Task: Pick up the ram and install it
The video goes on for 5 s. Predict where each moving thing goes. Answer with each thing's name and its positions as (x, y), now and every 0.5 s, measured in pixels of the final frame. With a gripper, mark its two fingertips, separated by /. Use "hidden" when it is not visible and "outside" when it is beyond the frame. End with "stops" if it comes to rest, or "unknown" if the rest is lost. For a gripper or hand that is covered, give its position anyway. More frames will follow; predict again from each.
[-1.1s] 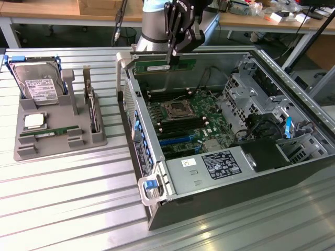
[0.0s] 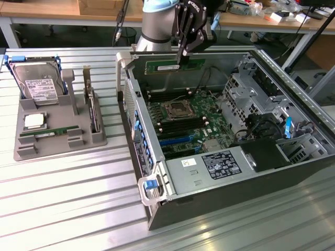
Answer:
green RAM stick: (175, 66) (179, 66) (183, 66) (187, 66) (191, 66) (196, 66) (201, 66) (206, 65) (211, 65) (214, 65) (216, 65)
gripper: (181, 62)/(181, 62) (185, 62)/(185, 62) (190, 62)/(190, 62) (192, 61)/(193, 62) (197, 61)/(197, 62) (202, 61)/(202, 62) (206, 61)/(207, 62) (212, 61)/(212, 61) (217, 61)/(217, 61) (220, 61)/(221, 61) (222, 60)/(222, 61)

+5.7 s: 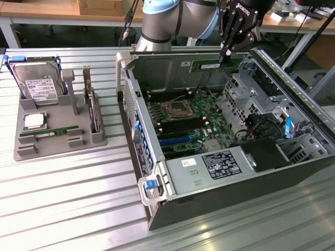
green RAM stick: (216, 65) (215, 66) (215, 67) (215, 68) (214, 69) (214, 70) (214, 71) stops
gripper: (222, 60)/(222, 61) (222, 61)/(222, 62) (221, 63)/(221, 63) (221, 63)/(221, 64) (220, 64)/(221, 65) (220, 65)/(220, 66) (219, 66)/(220, 67) stops

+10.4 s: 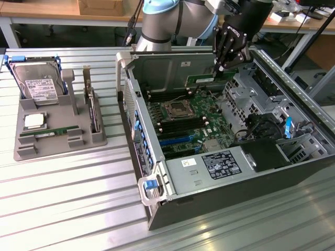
green RAM stick: (210, 79) (210, 79) (210, 80) (210, 81) (209, 82) (208, 84) (208, 86) (207, 88) (206, 90) (206, 91) (205, 93)
gripper: (216, 75)/(216, 76) (215, 75)/(216, 76) (215, 76)/(215, 77) (215, 77)/(215, 78) (214, 78)/(215, 79) (214, 79)/(214, 80) (213, 80)/(214, 81) (213, 81)/(213, 82) (211, 87)/(211, 87) (210, 87)/(211, 88) (209, 89)/(210, 90)

